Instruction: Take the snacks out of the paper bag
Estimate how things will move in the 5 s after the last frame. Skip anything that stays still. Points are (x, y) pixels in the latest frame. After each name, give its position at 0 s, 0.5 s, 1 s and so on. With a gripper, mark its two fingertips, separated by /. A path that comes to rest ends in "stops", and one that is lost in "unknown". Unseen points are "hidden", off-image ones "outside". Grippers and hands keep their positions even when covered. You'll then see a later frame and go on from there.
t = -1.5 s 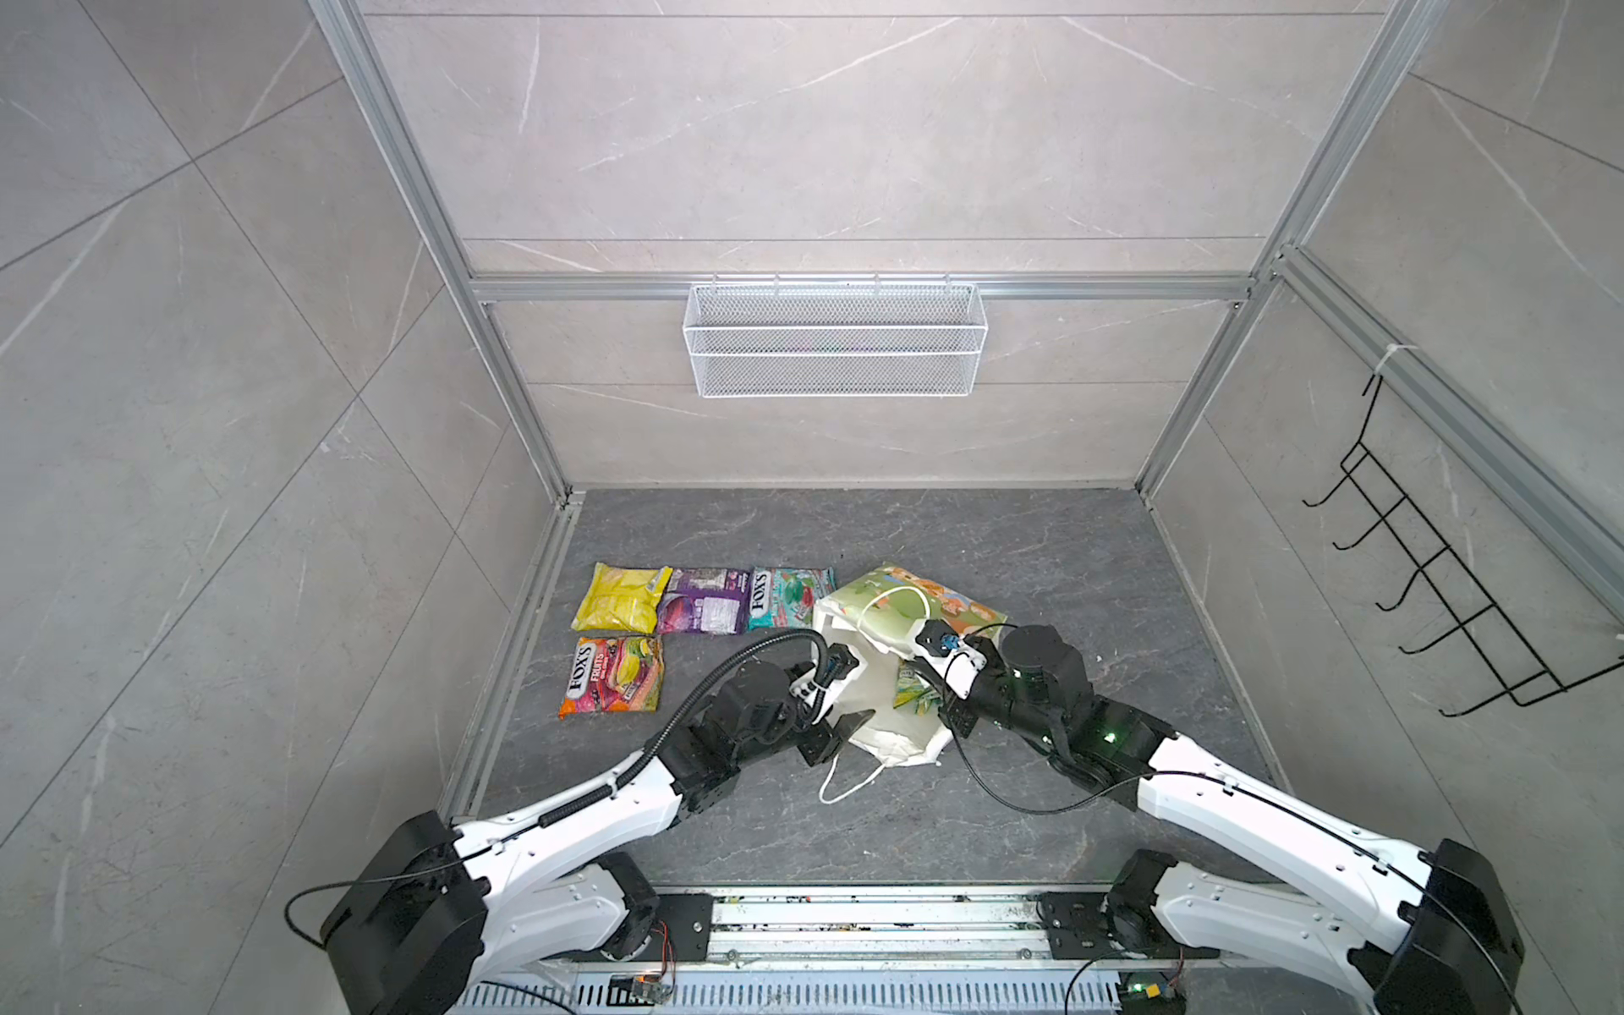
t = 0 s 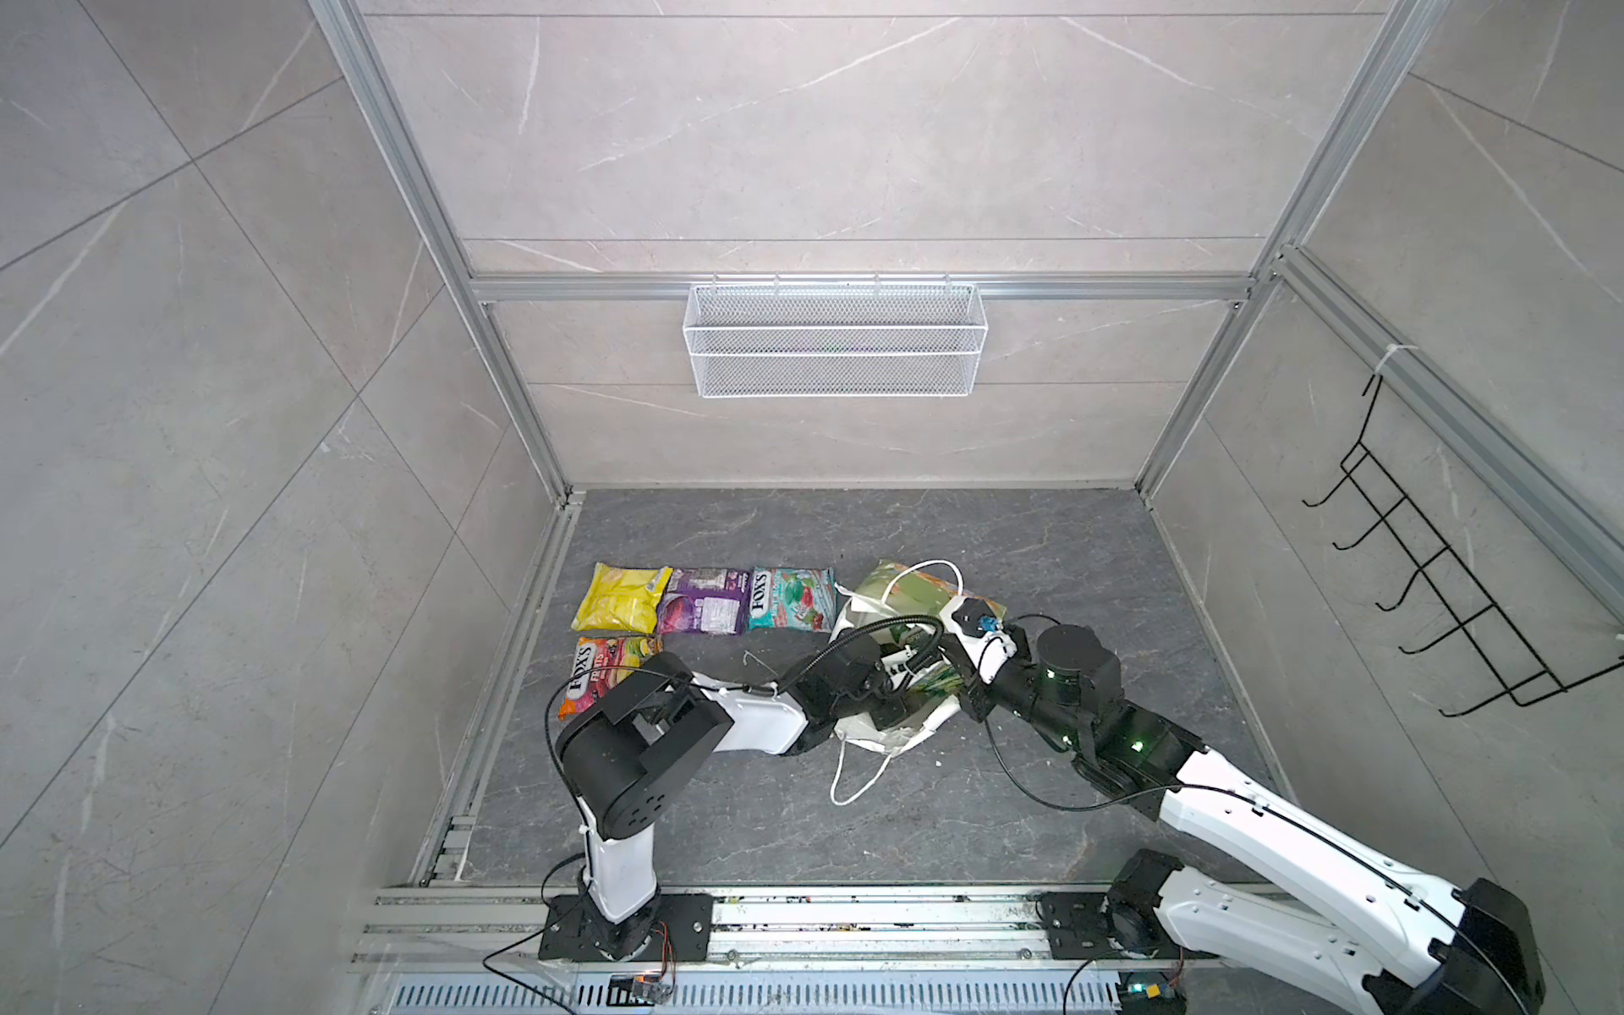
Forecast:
printed paper bag: (908, 655) (909, 654) (910, 653) (913, 650) (917, 645) (921, 641) (924, 637) stops
robot's left gripper: (917, 662)/(933, 694) (922, 669)/(925, 674) (918, 668)/(919, 669) (918, 680)/(918, 680) (918, 686)/(919, 687) (910, 687)/(913, 692) (900, 668)/(911, 691) (893, 634)/(904, 656) (904, 637)/(913, 659) (909, 646)/(910, 647) (907, 634)/(907, 634)

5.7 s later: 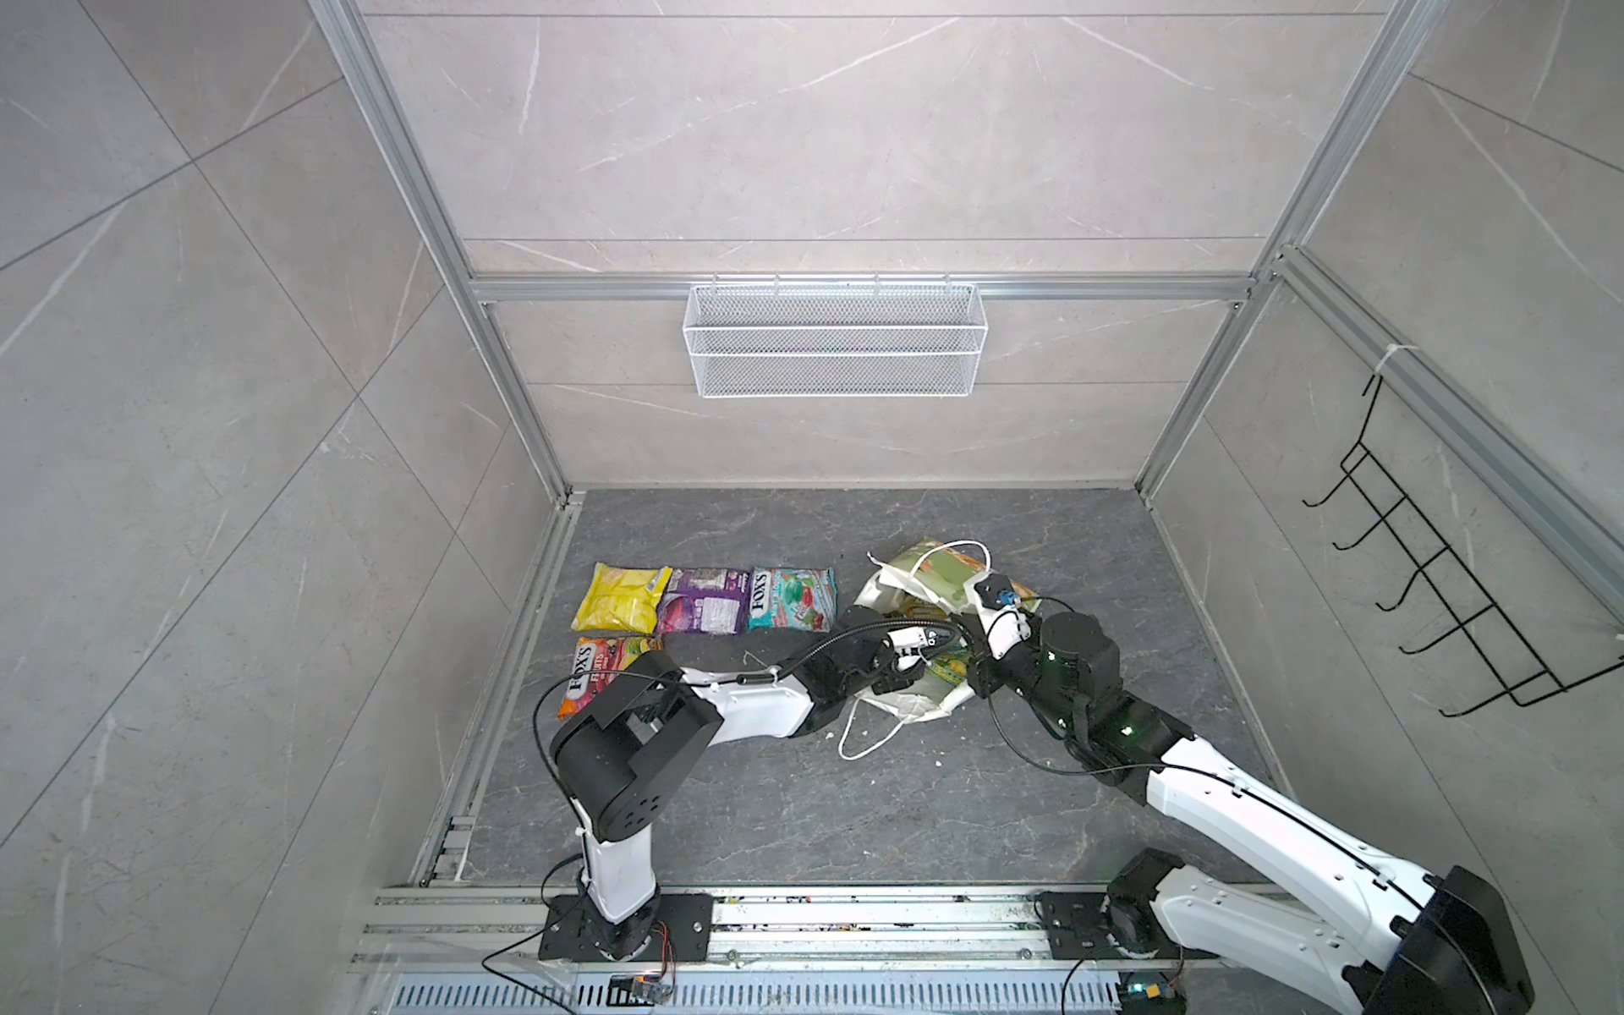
green-yellow candy packet: (939, 650) (941, 651) (941, 651) (937, 651) (928, 655) (866, 621) (789, 573) hidden hidden hidden (704, 682)
robot's left gripper: (912, 620)/(925, 652) (929, 629)/(934, 644) (927, 640)/(927, 640) (919, 649)/(919, 650) (916, 647)/(917, 647) (829, 623)/(830, 624) (747, 590)/(747, 590) (708, 638)/(708, 638) (711, 645)/(711, 645) (700, 648)/(700, 648) (699, 656)/(712, 658)

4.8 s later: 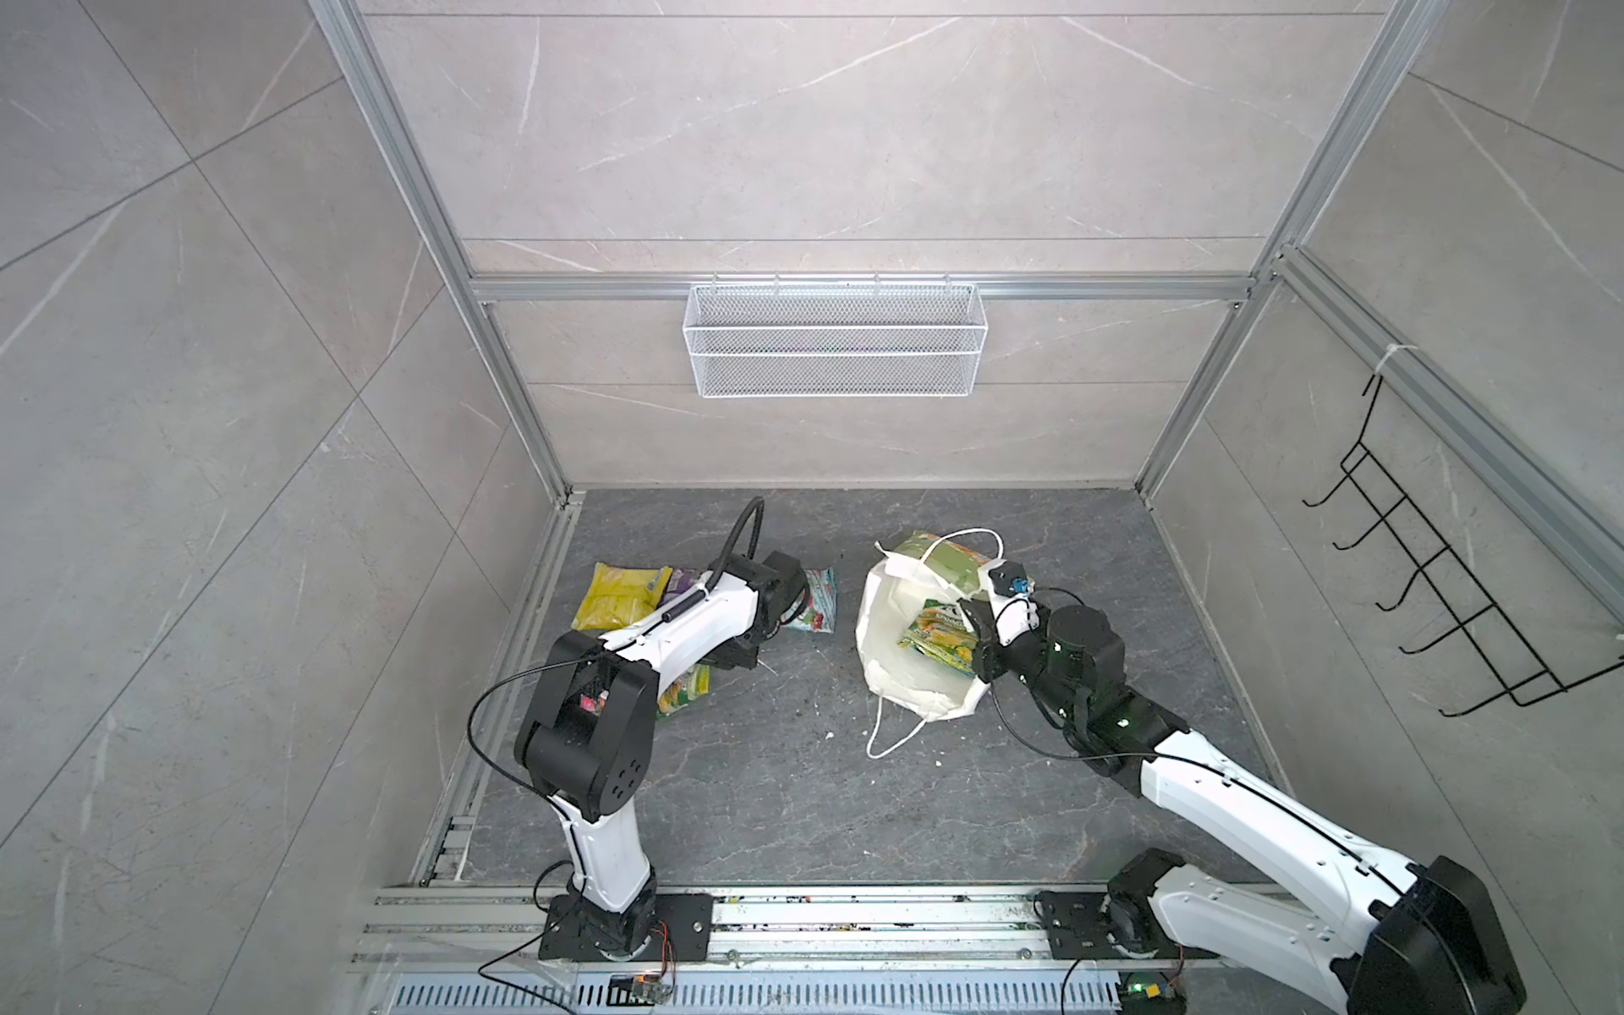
robot's left gripper: (695, 654)/(701, 656) (699, 640)/(727, 644) (735, 642)/(757, 643) (764, 664)/(780, 666) (754, 656)/(768, 658) (788, 595)/(812, 605) (899, 630)/(915, 667) (933, 650)/(936, 686) (938, 656)/(940, 691) (930, 675)/(932, 710) (940, 669)/(941, 696)

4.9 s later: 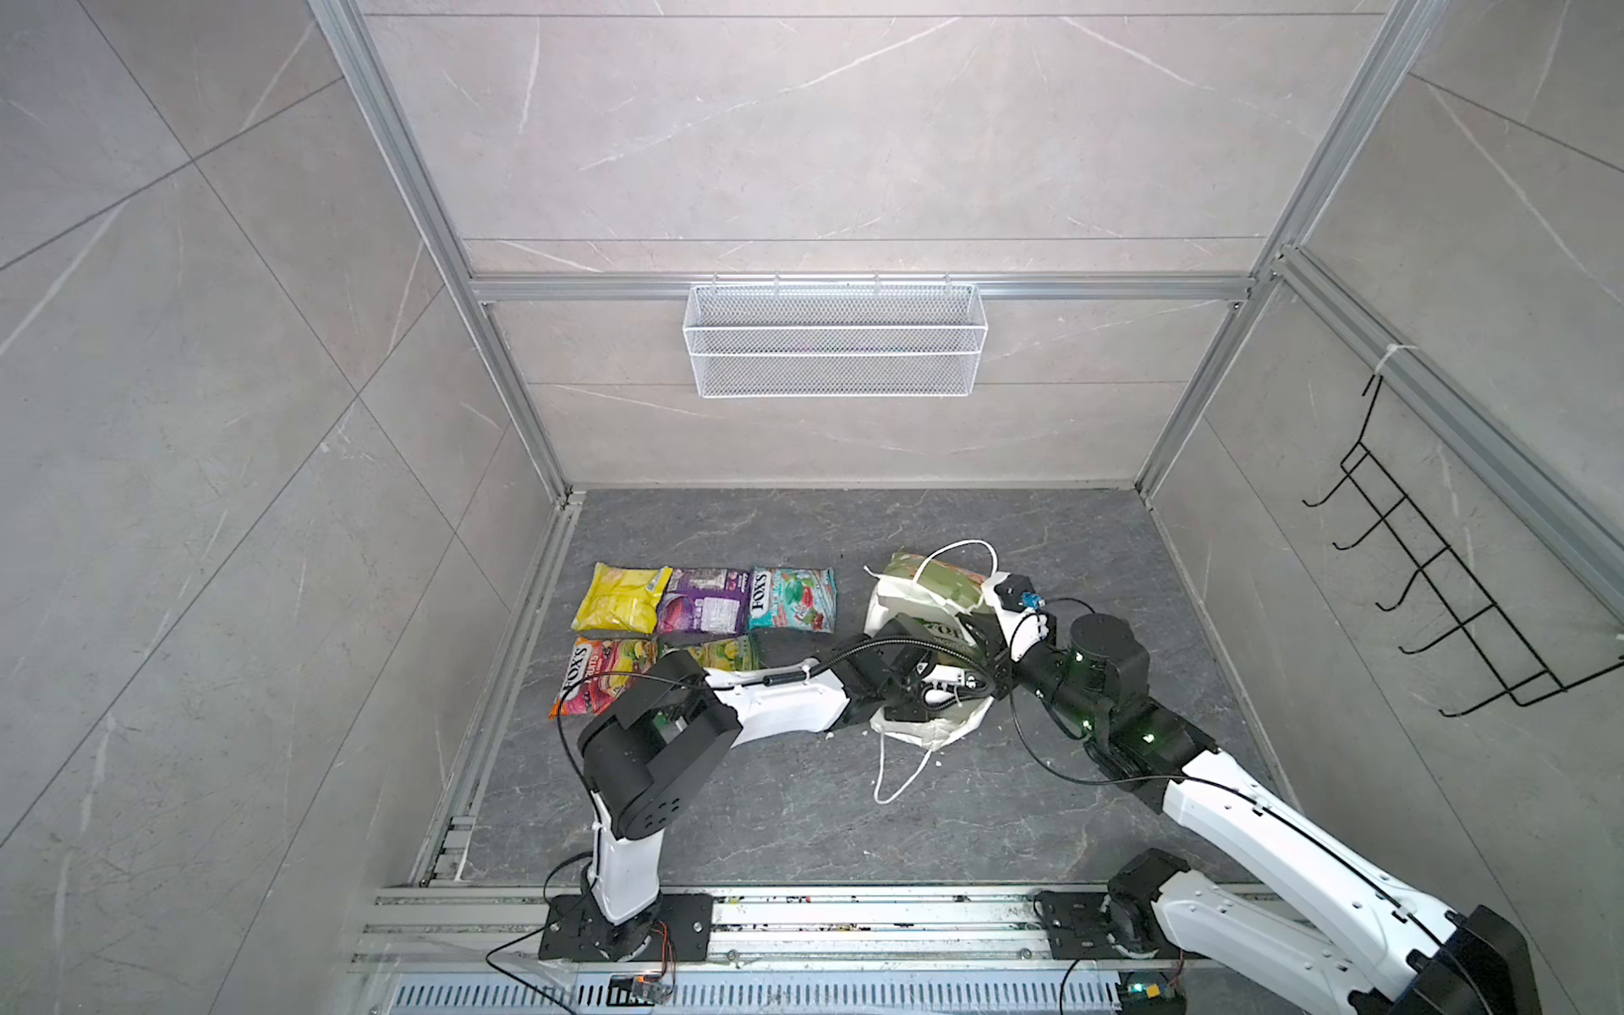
printed paper bag: (934, 647) (932, 645) (932, 645) (937, 645) (938, 645) (935, 645) (928, 644) (920, 642) (915, 640) (922, 629) (938, 612)
green-yellow candy packet: (949, 660) (949, 660) (950, 661) (955, 673) (966, 693) (980, 707) (987, 710) hidden hidden (946, 657) (911, 629)
robot's left gripper: (939, 667)/(940, 699) (941, 672)/(941, 676) (939, 671)/(939, 672) (947, 677)/(947, 677) (962, 682)/(962, 683) (967, 691)/(967, 692) (964, 687)/(964, 688) (950, 690)/(950, 691) (944, 674)/(944, 675) (926, 648)/(926, 648) (891, 630)/(891, 631)
robot's right gripper: (961, 616)/(962, 615) (961, 614)/(962, 613) (959, 612)/(961, 611) (960, 607)/(961, 606) (959, 607)/(961, 606) (957, 609)/(959, 608) (944, 620)/(945, 619) (936, 626)/(938, 625) (938, 624)/(939, 622) (950, 611)/(952, 610) (983, 580)/(985, 579)

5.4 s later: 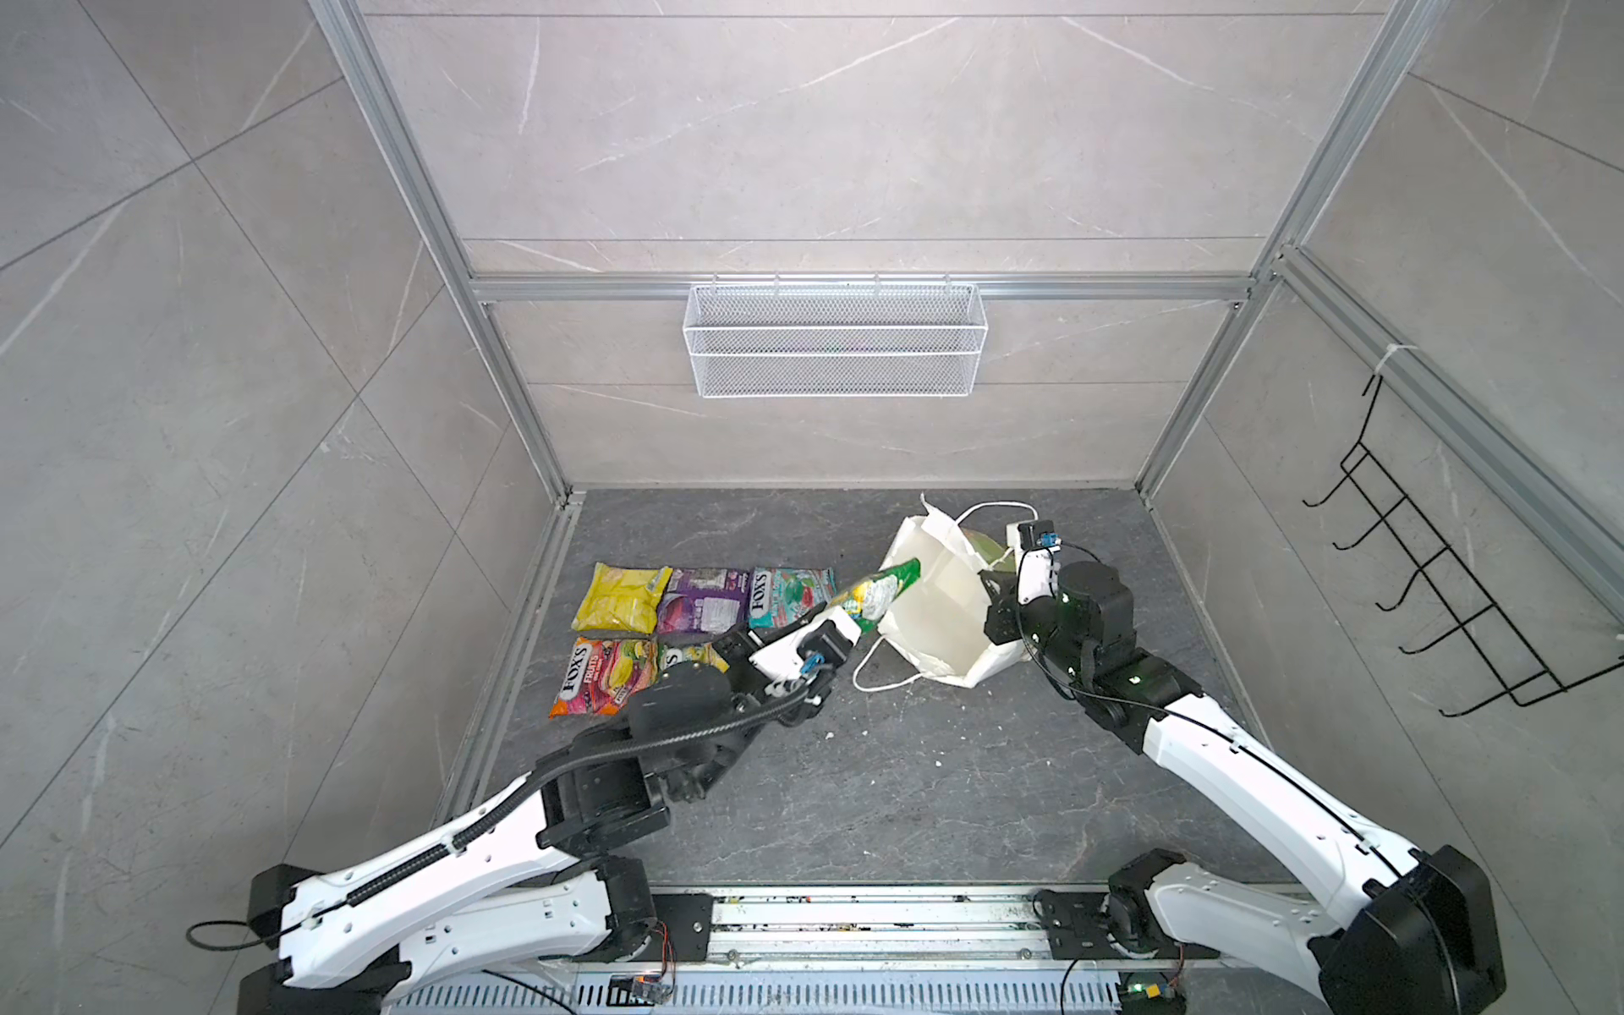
green-yellow candy packet: (873, 599) (804, 556) (835, 551) (830, 584) (811, 623) (792, 662) stops
robot's left gripper: (830, 606)/(831, 607) (781, 580)/(782, 580) (793, 590)/(794, 590) (814, 631)/(814, 631) (814, 636)/(815, 637) (791, 637)/(799, 641) (808, 626)/(824, 634) (796, 614)/(830, 625) (730, 585)/(790, 601) (615, 659)/(681, 655) (562, 685)/(629, 668)
robot's right gripper: (984, 575)/(986, 574) (997, 557)/(999, 557) (997, 540)/(998, 540) (996, 536)/(1001, 540) (996, 533)/(1002, 537) (999, 530)/(1008, 537) (997, 531)/(1013, 542) (1007, 524)/(1025, 536) (1043, 515)/(1085, 530) (1065, 617)/(1131, 636) (1056, 639)/(1123, 654)

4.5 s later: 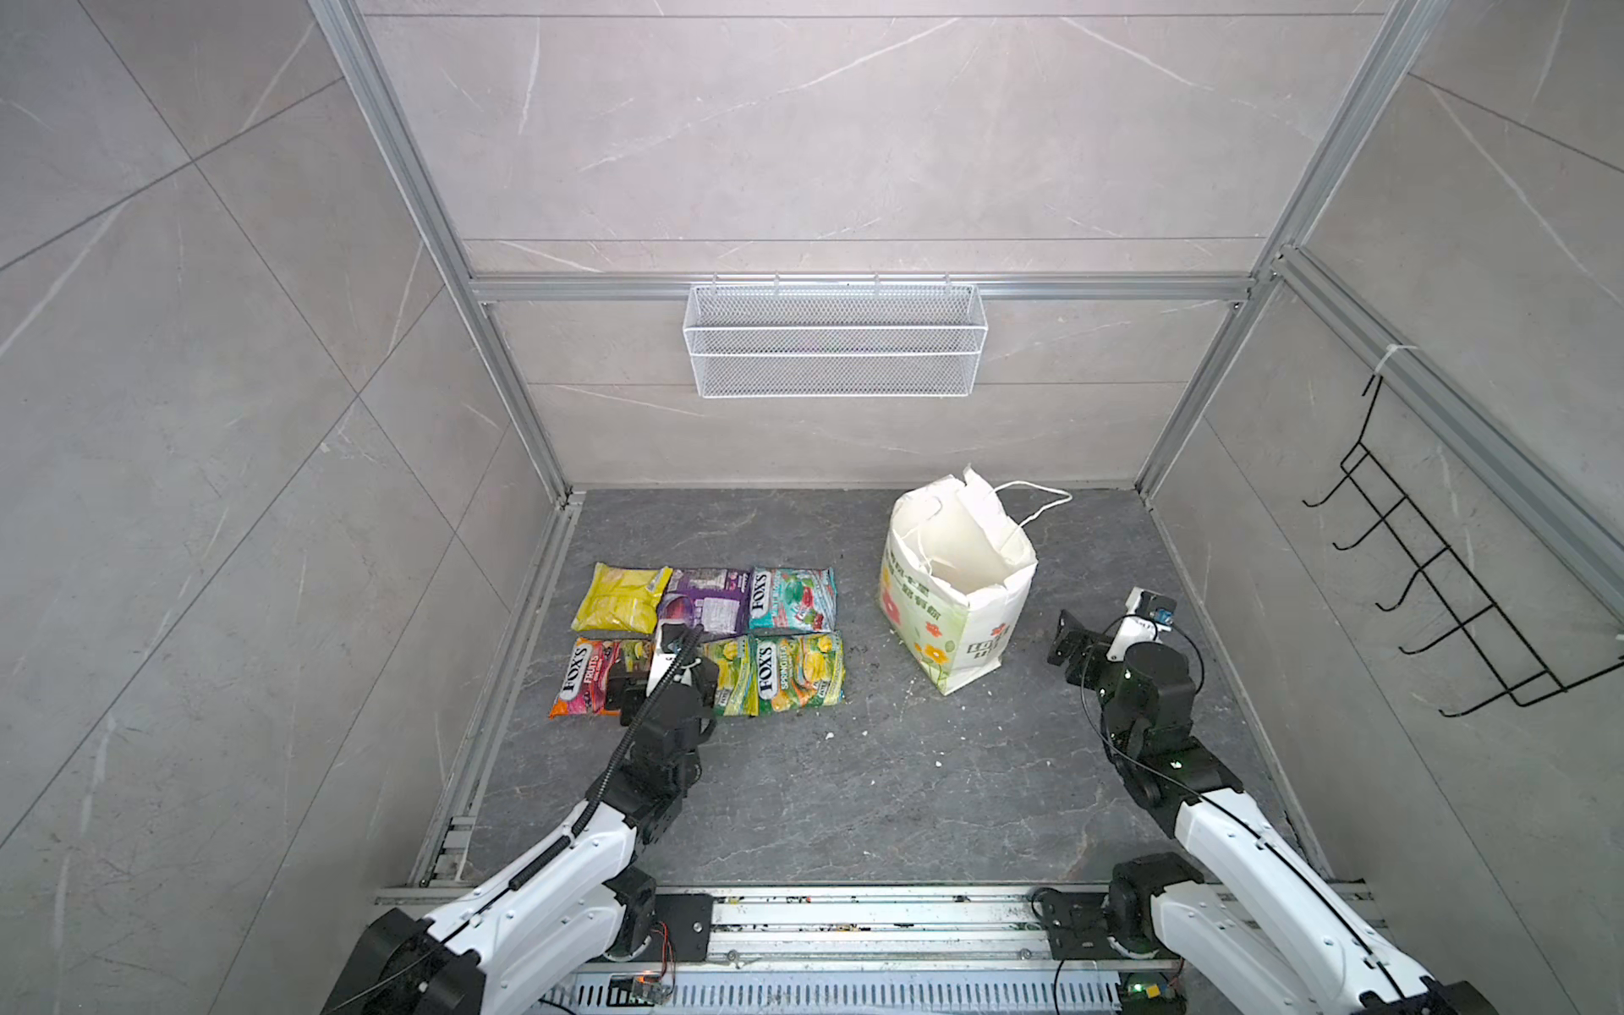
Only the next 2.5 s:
robot's left gripper: (622, 653)/(688, 650) (563, 685)/(629, 669) (591, 662)/(654, 649) (615, 641)/(675, 636) stops
robot's right gripper: (1064, 614)/(1130, 633) (1057, 639)/(1123, 655) (1040, 634)/(1105, 642) (1030, 630)/(1094, 635) stops

